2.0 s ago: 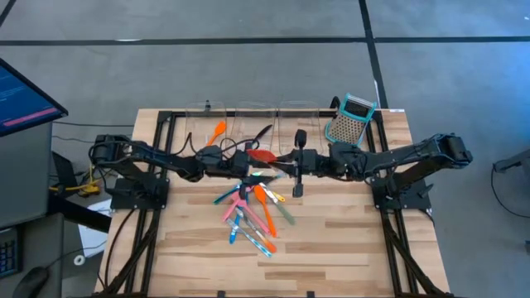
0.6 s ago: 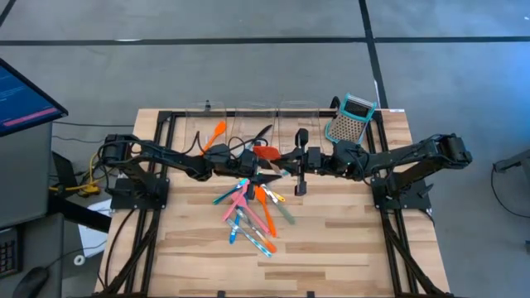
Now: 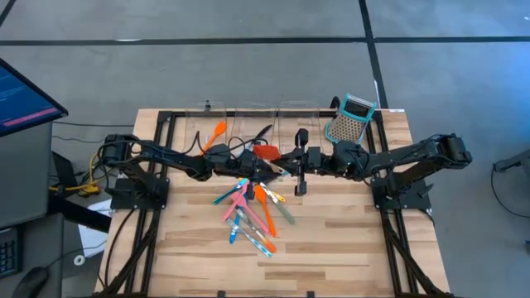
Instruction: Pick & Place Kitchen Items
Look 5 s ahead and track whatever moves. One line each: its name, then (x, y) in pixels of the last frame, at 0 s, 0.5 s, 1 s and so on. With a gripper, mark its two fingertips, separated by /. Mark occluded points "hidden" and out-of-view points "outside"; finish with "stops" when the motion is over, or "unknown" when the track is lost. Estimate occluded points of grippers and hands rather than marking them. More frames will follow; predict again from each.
red spatula with wooden handle: (271, 160) (270, 158) (265, 153) (246, 136) (225, 115) (221, 110) (216, 107) (209, 112) (204, 119) stops
robot's left gripper: (282, 174)/(282, 174) (282, 174)/(282, 174) (276, 171)/(276, 172) (248, 153)/(248, 153) (221, 128)/(221, 128) (207, 119)/(207, 119) (210, 130)/(210, 130) (199, 132)/(200, 132) (198, 143)/(199, 143) (200, 140)/(202, 140) (199, 132)/(203, 134)
robot's right gripper: (271, 160)/(271, 159) (271, 164)/(271, 155) (288, 166)/(288, 153) (304, 165)/(304, 164) (311, 171)/(311, 171) (313, 180)/(313, 180) stops

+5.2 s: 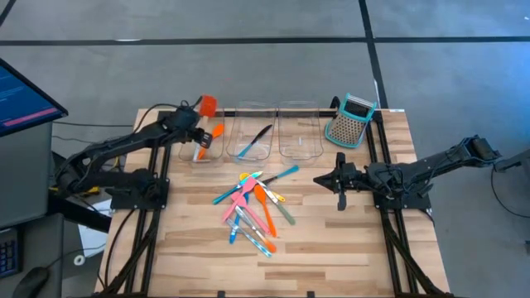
robot's left gripper: (199, 129)/(203, 131) (196, 114)/(200, 116) (204, 122)/(206, 124) (218, 148)/(218, 148) (220, 174)/(220, 174) (221, 180)/(221, 181) (221, 180)/(221, 180) (221, 179)/(221, 180) (220, 179)/(220, 180) (214, 183)/(214, 183) (214, 184)/(214, 184)
robot's right gripper: (313, 180)/(313, 180) (313, 180)/(313, 180) (314, 177)/(314, 177) (313, 178)/(313, 178) (312, 178)/(312, 178) (312, 179)/(312, 179) (311, 179)/(311, 179) (311, 179)/(311, 179) (312, 171)/(312, 171) (300, 176)/(300, 176) (272, 207)/(272, 207)

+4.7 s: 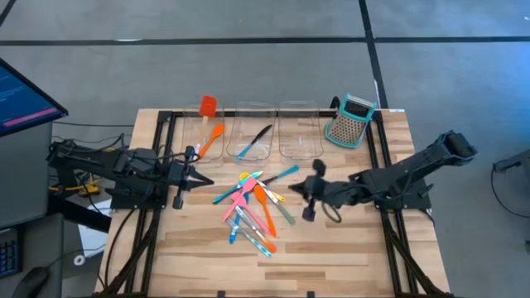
robot's left gripper: (214, 182)/(214, 182) (216, 189)/(216, 189) (224, 191)/(224, 191) (228, 193)/(229, 193) (233, 193)/(233, 193) (233, 199)/(234, 199) (225, 200)/(229, 204) (223, 203)/(232, 209) (229, 204)/(237, 210) (231, 209)/(238, 215) (232, 210)/(237, 214)
robot's right gripper: (288, 189)/(288, 189) (265, 204)/(265, 204) (268, 197)/(268, 197) (301, 185)/(301, 185) (316, 183)/(316, 183) (315, 180)/(315, 180) stops

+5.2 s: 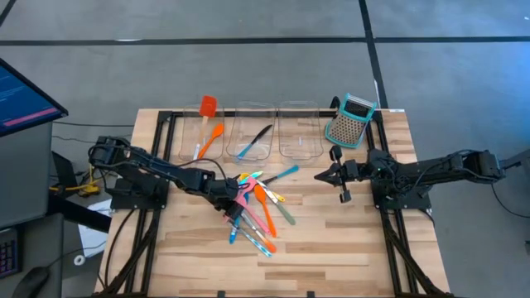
pink silicone spatula: (240, 197) (241, 197) (243, 198) (242, 184) (237, 167) (246, 157) (239, 143) (222, 129) (209, 118) (209, 126) (209, 133)
robot's left gripper: (233, 211)/(237, 214) (233, 211)/(236, 213) (233, 212)/(234, 213) (231, 199)/(232, 200) (226, 183)/(227, 184) (236, 163)/(236, 164) (247, 163)/(248, 164) (222, 136)/(223, 136) (205, 132)/(206, 132) (203, 139)/(204, 139) (204, 146)/(205, 146)

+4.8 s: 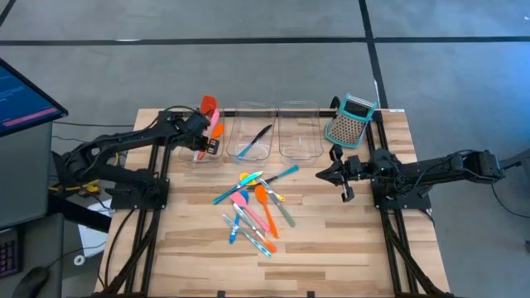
robot's left gripper: (205, 144)/(206, 144) (204, 149)/(205, 149) (204, 147)/(207, 148) (206, 139)/(208, 139) (215, 137)/(215, 137) (224, 164)/(224, 164) (224, 173)/(224, 173) stops
robot's right gripper: (315, 175)/(315, 175) (315, 175)/(315, 175) (315, 175)/(315, 175) (315, 176)/(315, 176) (315, 176)/(315, 176) (315, 176)/(315, 176) (315, 175)/(315, 175) (314, 164)/(314, 164) (304, 167)/(304, 167) (282, 179)/(282, 179) (281, 193)/(281, 193)

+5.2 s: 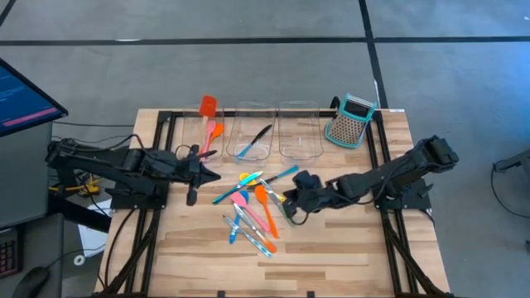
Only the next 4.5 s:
robot's right gripper: (283, 194)/(283, 194) (270, 202)/(270, 202) (264, 217)/(264, 217) (261, 218)/(263, 216) (263, 213)/(263, 213) (271, 202)/(271, 202) (264, 209)/(266, 207) (265, 213)/(270, 209) (266, 212)/(268, 210) (262, 213)/(263, 212)

